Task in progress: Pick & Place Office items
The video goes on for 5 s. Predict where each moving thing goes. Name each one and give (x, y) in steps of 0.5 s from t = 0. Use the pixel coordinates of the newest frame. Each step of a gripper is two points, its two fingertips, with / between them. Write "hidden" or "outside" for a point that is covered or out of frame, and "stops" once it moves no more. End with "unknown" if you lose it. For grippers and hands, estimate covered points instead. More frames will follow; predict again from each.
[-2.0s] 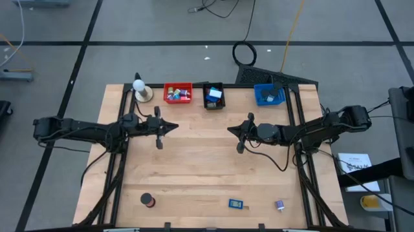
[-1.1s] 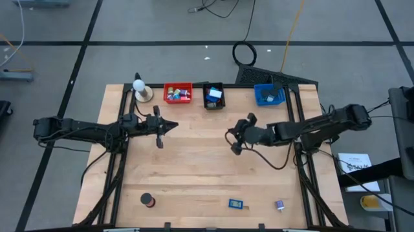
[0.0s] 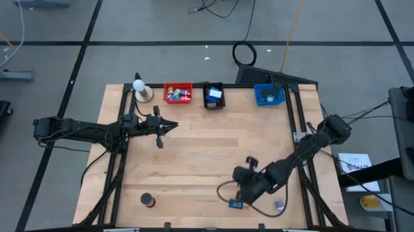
small blue rectangular box: (236, 204) (236, 204) (236, 204) (236, 203) (235, 202) hidden (226, 130) (226, 130) (223, 121) (220, 110) (214, 96)
robot's right gripper: (235, 179)/(235, 178) (225, 199)/(228, 189) (235, 202)/(238, 189) (237, 212)/(238, 197) (238, 204)/(239, 197) (228, 162)/(231, 156) (225, 136)/(227, 130) (225, 136)/(229, 127) (226, 134)/(228, 130) (219, 111)/(222, 106) (216, 100)/(219, 96)

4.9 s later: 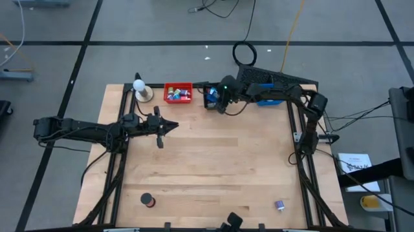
robot's left gripper: (179, 124)/(179, 125) (179, 124)/(179, 125) (179, 124)/(179, 125) (179, 128)/(180, 130) (179, 141)/(179, 142) (169, 158)/(169, 160) (167, 168)/(167, 168) (160, 176)/(160, 179) (152, 185)/(150, 196) (148, 188)/(147, 205) (149, 191)/(149, 210)
robot's right gripper: (217, 100)/(220, 96) (215, 102)/(220, 96) (213, 112)/(215, 109) (219, 130)/(219, 130) (218, 135)/(218, 135) stops

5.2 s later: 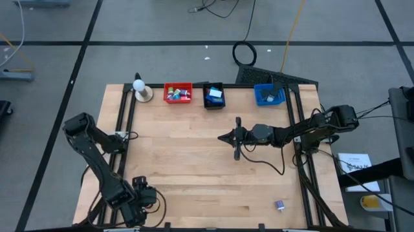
hourglass with red sand: (148, 200) hidden hidden (206, 154) (208, 150) (208, 150) (206, 151) (201, 151) stops
robot's left gripper: (149, 193)/(149, 212) (147, 196)/(147, 206) (179, 165)/(178, 175) (210, 149)/(208, 158) (213, 144)/(212, 152) (209, 143)/(209, 152) (206, 145)/(206, 153) (204, 143)/(204, 155) (194, 152)/(193, 157) (182, 149)/(182, 149) (181, 147)/(181, 148)
robot's right gripper: (218, 138)/(218, 138) (218, 138)/(218, 138) (218, 138)/(218, 138) (218, 138)/(218, 138) (218, 138)/(218, 138) (218, 138)/(218, 138) (218, 138)/(218, 138) (218, 138)/(218, 138) (218, 138)/(218, 138) (214, 134)/(214, 134) (206, 152)/(207, 143)

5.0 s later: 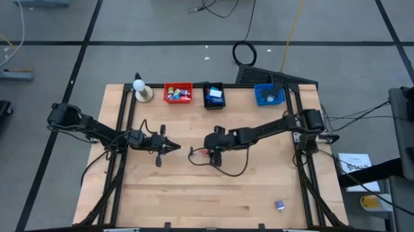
hourglass with red sand: (201, 151) (201, 151) (204, 152) (212, 149) (220, 146) (222, 145) (224, 146) hidden hidden hidden hidden
robot's left gripper: (181, 147)/(181, 148) (181, 147)/(181, 148) (181, 147)/(181, 149) (181, 147)/(181, 149) (181, 148)/(181, 149) (181, 148)/(181, 149) (181, 148)/(181, 149) (181, 148)/(181, 149) (181, 147)/(181, 149) (190, 148)/(190, 149) (216, 155)/(216, 156)
robot's right gripper: (206, 152)/(207, 143) (207, 156)/(208, 146) (209, 156)/(209, 150) (224, 148)/(226, 142) (225, 150)/(227, 143) (227, 153)/(229, 144) (235, 150)/(237, 142) (266, 151)/(269, 143) (270, 156)/(272, 148) (262, 157)/(265, 148) (248, 164)/(250, 155)

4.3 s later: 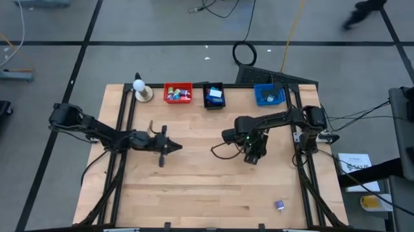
robot's left gripper: (182, 147)/(182, 148) (206, 151)/(206, 153) (221, 156)/(221, 157) (219, 158)/(219, 160) (218, 159)/(218, 160) (210, 162)/(208, 173) (214, 160)/(213, 176) (219, 161)/(218, 175) (217, 162)/(217, 169) (215, 161)/(214, 169) (217, 157)/(216, 164)
robot's right gripper: (264, 156)/(267, 147) (255, 161)/(257, 152) (237, 165)/(238, 156) (230, 166)/(231, 157) (228, 164)/(228, 156) (232, 159)/(233, 154) (236, 165)/(237, 160) (240, 164)/(240, 159) (240, 163)/(241, 158) (230, 161)/(231, 152) (224, 167)/(226, 152)

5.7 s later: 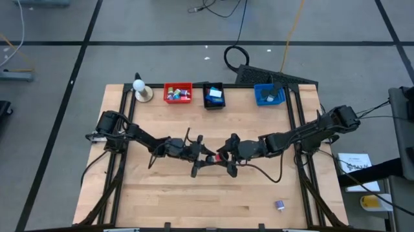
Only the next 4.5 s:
robot's left gripper: (217, 156)/(216, 163) (217, 156)/(216, 163) (216, 151)/(214, 167) (201, 145)/(200, 157) (195, 146)/(194, 154) stops
robot's right gripper: (215, 162)/(217, 152) (215, 161)/(216, 153) (216, 162)/(217, 154) (230, 139)/(234, 132) (241, 118)/(246, 113) (243, 118)/(248, 113) (243, 118)/(249, 112) (244, 119)/(249, 113) (243, 113)/(247, 108) (255, 81)/(261, 78)

